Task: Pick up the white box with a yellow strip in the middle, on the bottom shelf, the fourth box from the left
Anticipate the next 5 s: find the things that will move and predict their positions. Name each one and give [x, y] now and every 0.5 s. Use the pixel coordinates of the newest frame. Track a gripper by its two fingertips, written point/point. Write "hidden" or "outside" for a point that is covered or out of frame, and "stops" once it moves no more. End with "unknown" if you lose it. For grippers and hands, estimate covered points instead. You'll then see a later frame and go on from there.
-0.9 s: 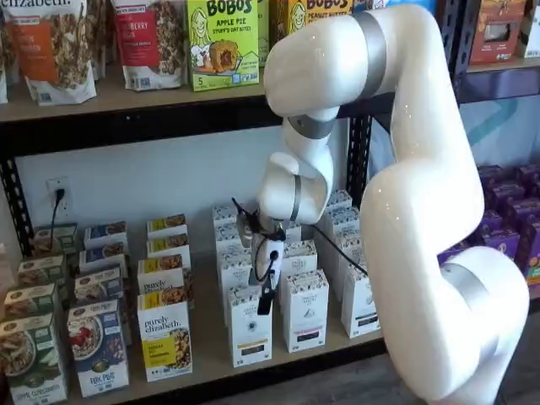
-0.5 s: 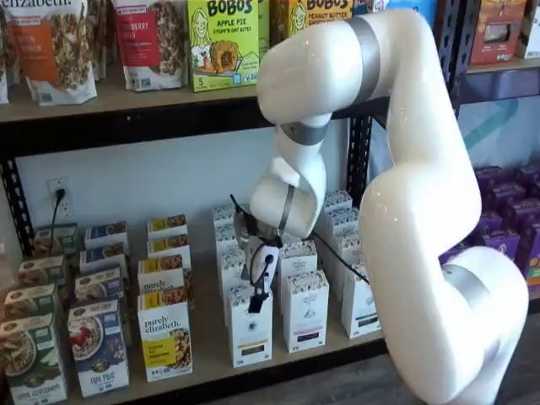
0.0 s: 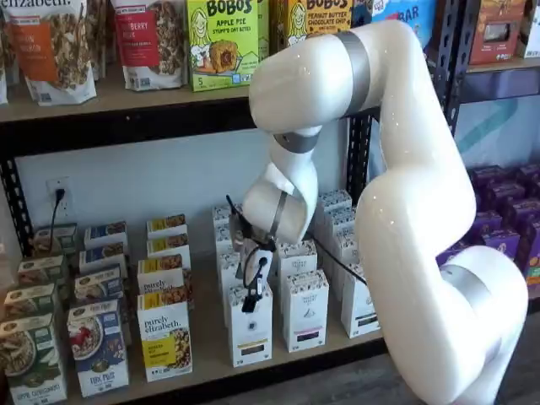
gripper: [248, 310]/[241, 280] [249, 305]/[243, 275] [251, 306]/[245, 277] [253, 308]/[246, 281] [254, 312]/[247, 285] [257, 313]/[250, 288] [256, 315]/[249, 290] [255, 316]/[248, 292] [254, 314]/[249, 295] stops

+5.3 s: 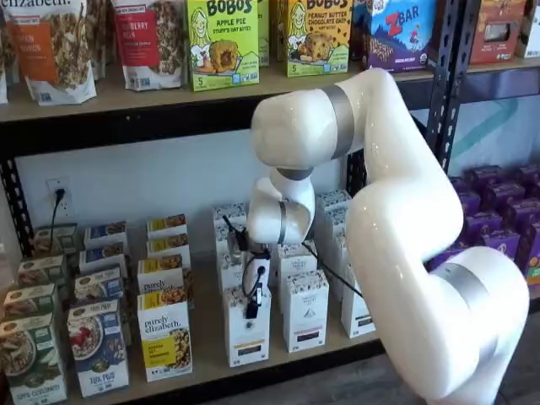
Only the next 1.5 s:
white box with yellow strip: [247, 325] [251, 332] [258, 330] [265, 328]
gripper: [251, 313]/[247, 298] [254, 319]/[250, 303] [259, 321]/[254, 305] [270, 315]/[264, 299]

